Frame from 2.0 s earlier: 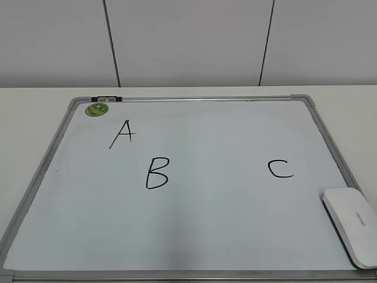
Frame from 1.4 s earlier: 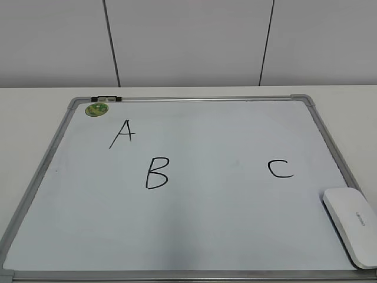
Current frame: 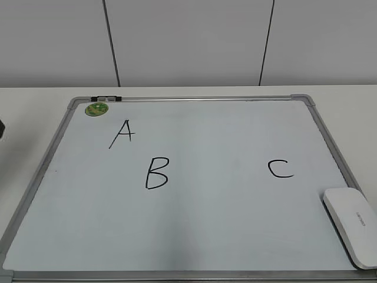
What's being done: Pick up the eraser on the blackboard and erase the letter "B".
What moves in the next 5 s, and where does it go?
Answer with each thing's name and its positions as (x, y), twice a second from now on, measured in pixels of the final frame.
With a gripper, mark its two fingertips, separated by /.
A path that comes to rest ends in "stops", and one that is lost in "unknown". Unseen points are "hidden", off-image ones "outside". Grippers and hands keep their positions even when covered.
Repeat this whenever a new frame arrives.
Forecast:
robot's left gripper: outside/(5, 119) (15, 136)/(39, 136) (36, 146)/(52, 146) (44, 151)/(55, 150) (49, 154)/(55, 154) (52, 154)/(53, 154) stops
robot's right gripper: outside outside outside outside outside outside outside outside outside (371, 227)/outside (355, 237)/outside

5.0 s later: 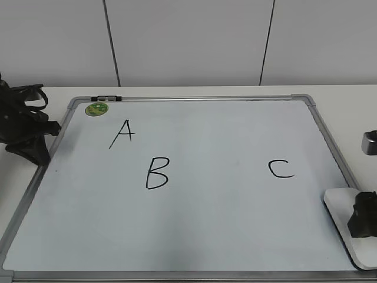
white whiteboard eraser: (355, 227) (355, 227) (355, 227) (355, 227) (355, 227) (355, 228) (354, 226) (327, 194) (283, 166) (222, 154) (190, 159)
robot's right gripper: (355, 237)/outside (339, 225)/outside (342, 222)/outside (339, 227)/outside (337, 233)/(374, 225) (339, 231)/(372, 225) (340, 229)/(372, 223) (332, 212)/(363, 203) (265, 159)/(293, 146) (200, 154)/(224, 139) (170, 163)/(192, 148)

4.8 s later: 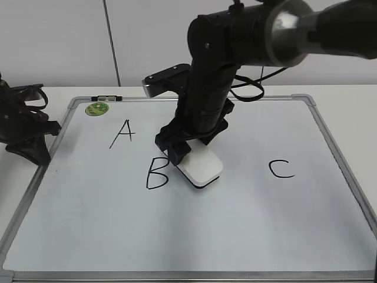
white whiteboard eraser: (191, 159) (189, 160) (179, 165) (146, 191) (139, 195) (170, 171) (200, 153) (201, 108) (232, 72) (268, 97) (303, 123)
robot's right gripper: (175, 161)/(198, 146) (173, 164)/(193, 148) (163, 169)/(183, 152) (110, 211)/(130, 184) (114, 208)/(133, 180) (154, 176)/(172, 155) (187, 156)/(207, 141) (187, 115)/(209, 99) (217, 75)/(241, 59) (313, 81)/(344, 69) (344, 135)/(376, 131)

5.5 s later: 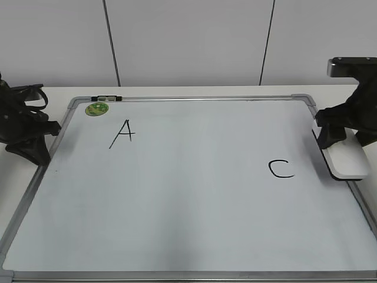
white whiteboard eraser: (340, 149) (335, 157) (330, 163) stops
robot's left gripper: (53, 154)/(53, 154) (53, 154)/(53, 154) (53, 154)/(53, 154) (53, 154)/(53, 154) (46, 154)/(60, 153) (34, 129)/(52, 128) outside/(18, 92) outside outside stops
robot's right gripper: (324, 146)/(355, 145) (317, 154)/(346, 153) (314, 159)/(343, 158) (312, 159)/(345, 158) (317, 139)/(351, 137) (333, 100)/(369, 98) (367, 76)/outside outside outside stops

